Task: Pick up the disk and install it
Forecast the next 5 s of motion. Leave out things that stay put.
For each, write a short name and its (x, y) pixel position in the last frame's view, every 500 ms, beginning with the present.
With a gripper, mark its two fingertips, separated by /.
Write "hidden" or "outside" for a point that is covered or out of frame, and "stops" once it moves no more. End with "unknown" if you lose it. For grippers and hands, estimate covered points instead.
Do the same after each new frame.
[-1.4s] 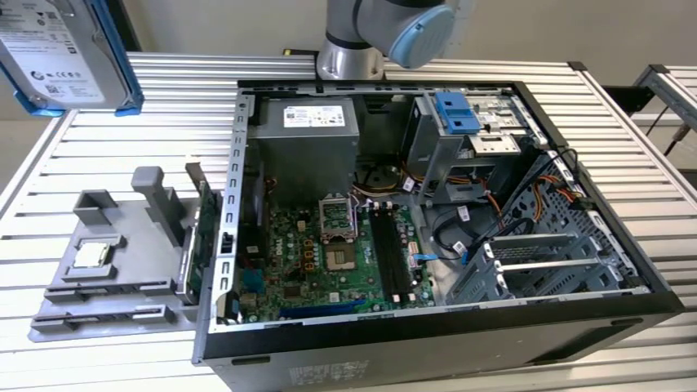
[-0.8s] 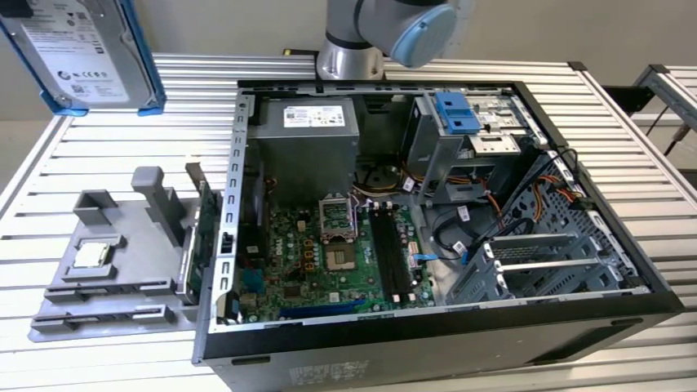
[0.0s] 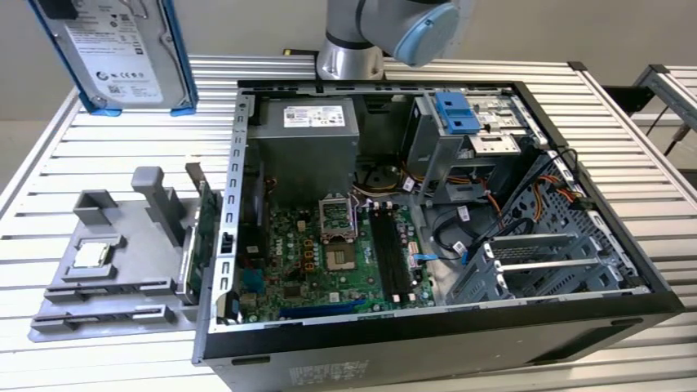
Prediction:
hard disk in blue caddy: (123, 44) (147, 45) (170, 46) (194, 47) (217, 49) (241, 50) (265, 51) (289, 53) (313, 54) (339, 56) (365, 58)
gripper: (70, 9)/(70, 9) (97, 11)/(97, 11) (123, 13)/(123, 13) (153, 16)/(153, 16) (179, 19)/(179, 19) (205, 21)/(205, 21) (231, 23)/(231, 23) (256, 26)/(256, 26) (282, 29)/(282, 29) (307, 32)/(307, 32) (332, 35)/(332, 35)

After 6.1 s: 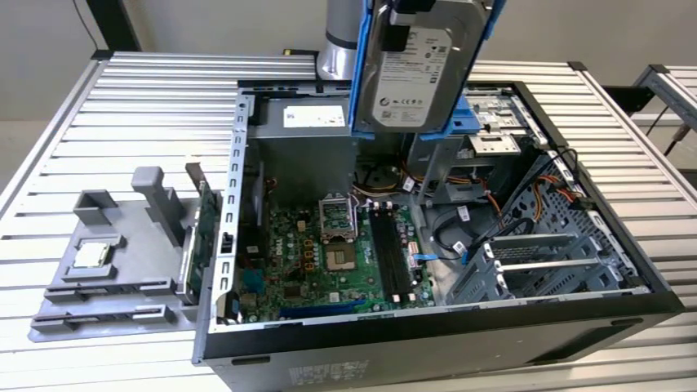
hard disk in blue caddy: (421, 62) (446, 66) (469, 71) (490, 77) (492, 79) (502, 89) (513, 100) (524, 112) (537, 122) (552, 131) (574, 140)
gripper: (390, 43)/(390, 43) (416, 47)/(416, 47) (442, 53)/(442, 53) (461, 59)/(461, 59) (462, 60)/(462, 60) (471, 70)/(471, 70) (483, 83)/(483, 83) (495, 95)/(495, 95) (510, 106)/(510, 106) (526, 117)/(526, 117) (549, 125)/(549, 125)

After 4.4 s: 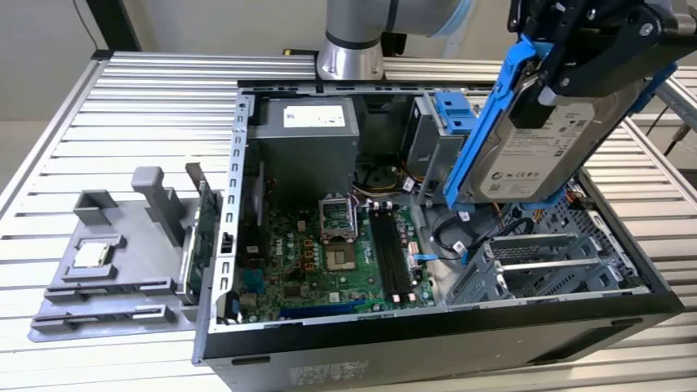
hard disk in blue caddy: (548, 130) (570, 139) (588, 145) (601, 150) (607, 152) (608, 155) (608, 160) (605, 168) (601, 177) (599, 183) (601, 188)
gripper: (523, 115)/(523, 115) (544, 124)/(544, 124) (568, 132)/(568, 132) (584, 138)/(584, 138) (585, 138)/(585, 138) (583, 141)/(583, 141) (584, 146)/(584, 146) (582, 155)/(582, 155) (580, 164)/(580, 164) (579, 173)/(579, 173) (580, 177)/(580, 177)

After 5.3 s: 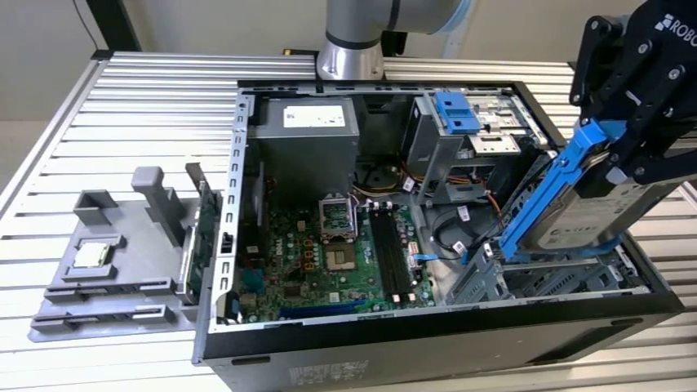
hard disk in blue caddy: (602, 191) (602, 189) (601, 189) (599, 192) (597, 194) (592, 198) (587, 203) (582, 207) (576, 212) (570, 218) (566, 221)
gripper: (581, 179)/(581, 179) (583, 180)/(583, 180) (580, 177)/(580, 177) (580, 179)/(580, 179) (577, 183)/(577, 183) (573, 188)/(573, 188) (568, 194)/(568, 194) (563, 199)/(563, 199) (558, 205)/(558, 205) (553, 212)/(553, 212) (549, 216)/(549, 216)

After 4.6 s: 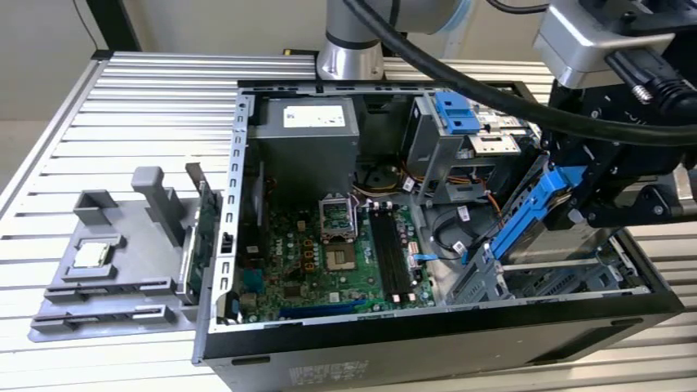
hard disk in blue caddy: (568, 219) (566, 221) (563, 223) (562, 224) (562, 224) (559, 227) (552, 235) (536, 256) (526, 269) stops
gripper: (552, 213)/(552, 213) (548, 217)/(548, 217) (545, 221)/(545, 221) (545, 221)/(545, 221) (544, 222)/(544, 222) (544, 222)/(544, 222) (529, 177)/(577, 258) stops

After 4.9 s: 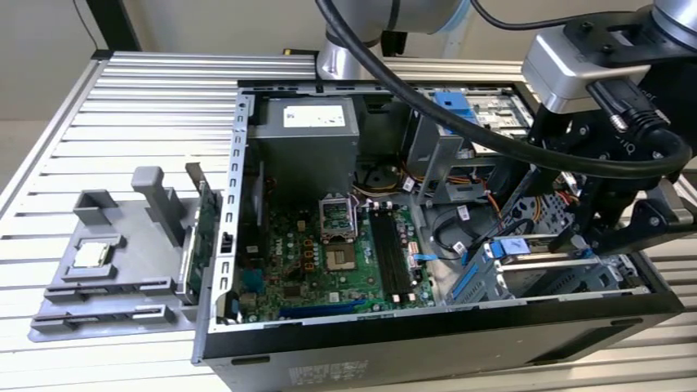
gripper: (529, 178)/(576, 259) (542, 180)/(590, 260) (552, 181)/(602, 260) stops

